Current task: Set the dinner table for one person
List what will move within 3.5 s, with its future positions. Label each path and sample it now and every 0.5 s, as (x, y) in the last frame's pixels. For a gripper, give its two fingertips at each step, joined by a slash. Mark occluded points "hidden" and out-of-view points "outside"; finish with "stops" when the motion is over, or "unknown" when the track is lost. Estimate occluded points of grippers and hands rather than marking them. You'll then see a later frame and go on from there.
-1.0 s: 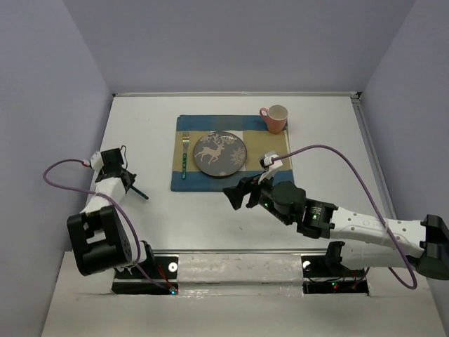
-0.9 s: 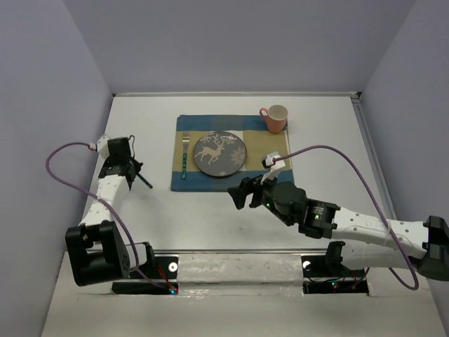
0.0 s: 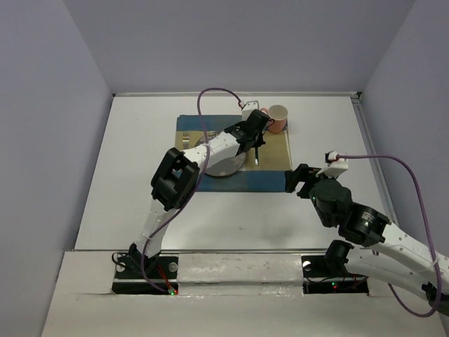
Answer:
green-handled spoon: (256, 141) (257, 145) (257, 150) stops
robot's left gripper: (257, 140)/(257, 140) (258, 145)/(258, 145) (258, 152)/(258, 152) (258, 153)/(260, 152) (254, 154)/(261, 153) (253, 141)/(275, 139) (210, 137)/(233, 137) (166, 139)/(190, 141)
robot's right gripper: (286, 171)/(307, 173) (286, 172)/(307, 175) (285, 174)/(306, 177) (284, 176)/(305, 178) (284, 176)/(305, 178) (286, 174)/(306, 176) (308, 166)/(312, 167) (316, 160)/(332, 162)

